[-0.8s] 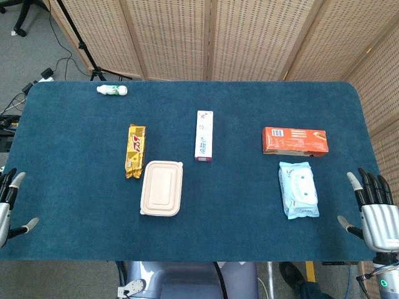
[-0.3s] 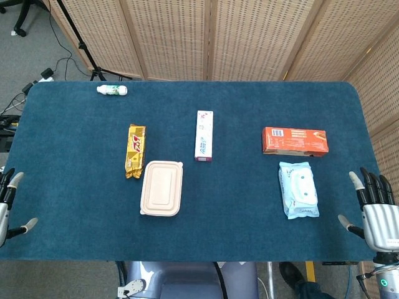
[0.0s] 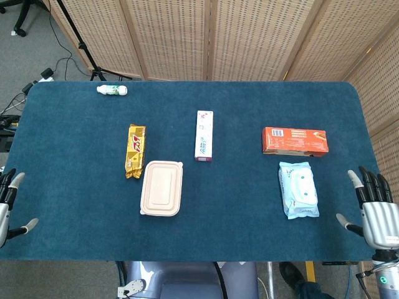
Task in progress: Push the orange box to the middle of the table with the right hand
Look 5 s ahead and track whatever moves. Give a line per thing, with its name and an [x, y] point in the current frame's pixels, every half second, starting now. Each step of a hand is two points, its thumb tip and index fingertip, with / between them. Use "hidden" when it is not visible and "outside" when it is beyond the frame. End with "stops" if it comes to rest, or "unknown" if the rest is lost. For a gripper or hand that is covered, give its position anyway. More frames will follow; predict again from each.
orange box: [295, 141] [295, 141] [295, 141] [295, 141] [295, 141] [289, 142] [274, 145] [254, 149] [240, 156] [230, 159] [226, 161]
left robot hand: [37, 219]/[24, 174] [36, 215]/[21, 169] [37, 210]/[23, 165] [39, 208]/[24, 163] [40, 207]/[26, 163] stops
right robot hand: [337, 215]/[349, 171] [324, 174]/[332, 128] [320, 157]/[328, 116] [320, 144]/[323, 116] [321, 141]/[319, 123] [311, 141]/[306, 127] [296, 141]/[288, 127] [275, 138]/[266, 125] [262, 142]/[250, 130] [250, 142]/[238, 132] [242, 145]/[229, 134]

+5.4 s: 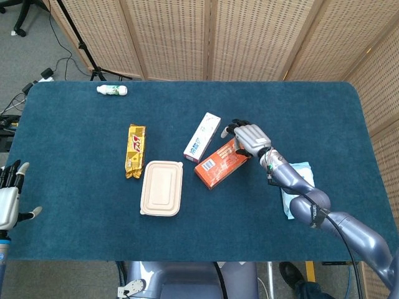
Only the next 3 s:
orange box: [223, 163] [224, 163] [225, 161] [224, 171] [224, 180] [223, 190] [222, 194]
right robot hand: [236, 148]/[223, 136] [239, 147]/[228, 135] [243, 146]/[234, 135] [240, 159]/[230, 149] [243, 173]/[231, 163] [245, 187]/[233, 177] [254, 172]/[240, 155]

